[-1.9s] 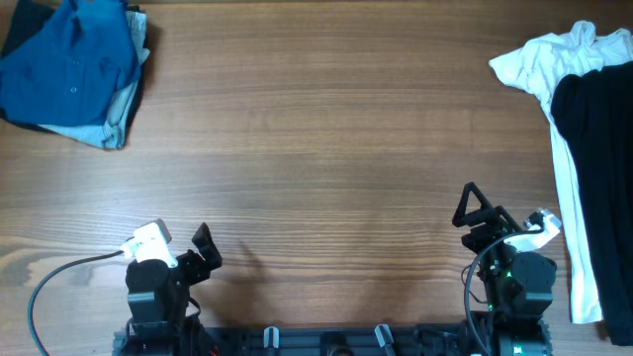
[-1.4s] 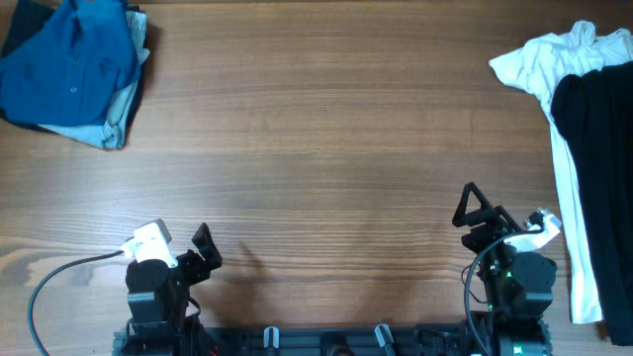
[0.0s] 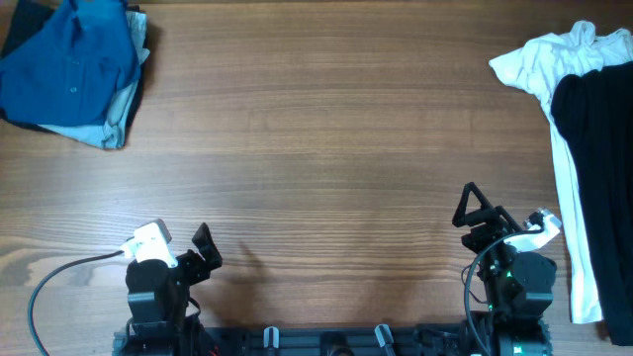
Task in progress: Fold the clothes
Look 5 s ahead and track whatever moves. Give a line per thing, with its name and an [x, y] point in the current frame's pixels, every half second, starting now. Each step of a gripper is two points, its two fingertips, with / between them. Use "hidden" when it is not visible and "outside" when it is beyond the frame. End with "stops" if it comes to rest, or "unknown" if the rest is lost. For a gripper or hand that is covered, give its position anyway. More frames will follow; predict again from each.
robot's left gripper: [159, 245]/[203, 227] [159, 245]/[203, 227] [153, 247]/[198, 227] [149, 238]/[194, 218] [156, 203]/[202, 193] [148, 192]/[205, 196] [144, 222]/[207, 236] [175, 233]/[233, 260] [183, 213]/[233, 217] [189, 205]/[236, 205] [190, 207]/[237, 207]
robot's right gripper: [471, 186]/[497, 208] [471, 186]/[497, 208] [471, 186]/[497, 208] [458, 191]/[496, 204] [466, 186]/[519, 188] [470, 167]/[524, 174] [456, 182]/[507, 197] [466, 192]/[523, 199] [485, 159]/[546, 173] [491, 87]/[546, 100] [541, 70]/[595, 92]

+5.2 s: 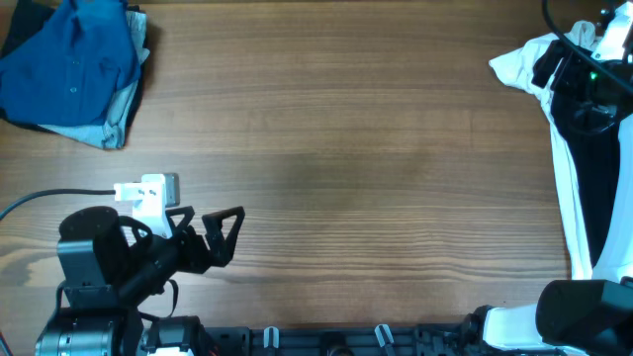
black garment: [603, 178] [603, 178] [603, 178] [603, 178] [603, 178] [603, 178] [603, 179] [601, 184] [598, 188] stops
robot's left gripper: [193, 208]/[239, 208] [214, 213]/[260, 223] [229, 205]/[274, 213] [247, 199]/[292, 211] [253, 192]/[298, 204] stops
robot's right gripper: [541, 66]/[595, 87] [572, 103]/[621, 134] [600, 132]/outside [558, 153]/[589, 185] [564, 157]/[596, 187] [588, 184]/[618, 220] [580, 188]/[604, 222] [562, 195]/[586, 228] [543, 167]/[574, 199] [569, 173]/[596, 209] [583, 176]/[605, 213]

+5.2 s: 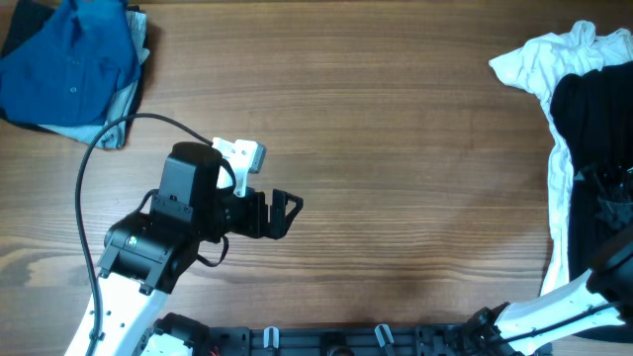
robot's left gripper: [254, 191]/[299, 201] [253, 193]/[298, 203] [253, 194]/[298, 204] [253, 195]/[298, 205] [254, 190]/[299, 200] [257, 187]/[301, 196] [259, 181]/[304, 189] stops
robot's right gripper: [579, 180]/[599, 214] [578, 192]/[588, 208] [578, 189]/[590, 209] [577, 200]/[580, 205] [578, 204]/[578, 204] [582, 201]/[583, 202] [593, 177]/[593, 177] [591, 175]/[591, 176] [591, 175]/[592, 176] [603, 169]/[603, 169] [611, 155]/[611, 155]

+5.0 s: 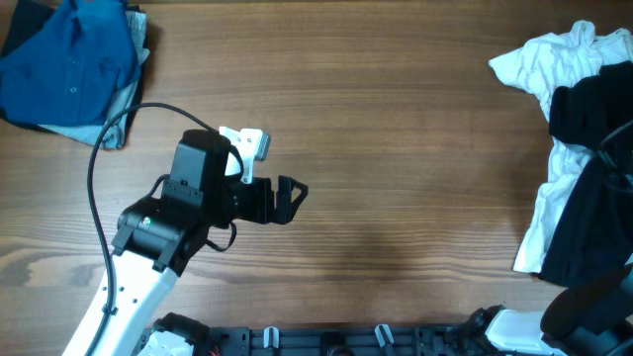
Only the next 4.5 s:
black garment: [593, 182] [587, 181] [582, 180] [576, 183] [562, 187] [546, 183] [530, 177] [474, 174] [424, 176] [415, 176]
white t-shirt: [576, 150] [572, 150] [569, 151] [568, 153] [568, 155] [567, 155] [566, 155] [558, 157] [545, 160] [542, 160]
robot's right gripper: [611, 155]/[611, 155] [590, 133]/[591, 134] [603, 129]/[604, 129] [624, 127]/[625, 127] [615, 126]/[615, 126] [612, 114]/[612, 114] [527, 96]/[528, 96] [387, 118]/[387, 118] [318, 155]/[319, 155] [323, 161]/[324, 161]

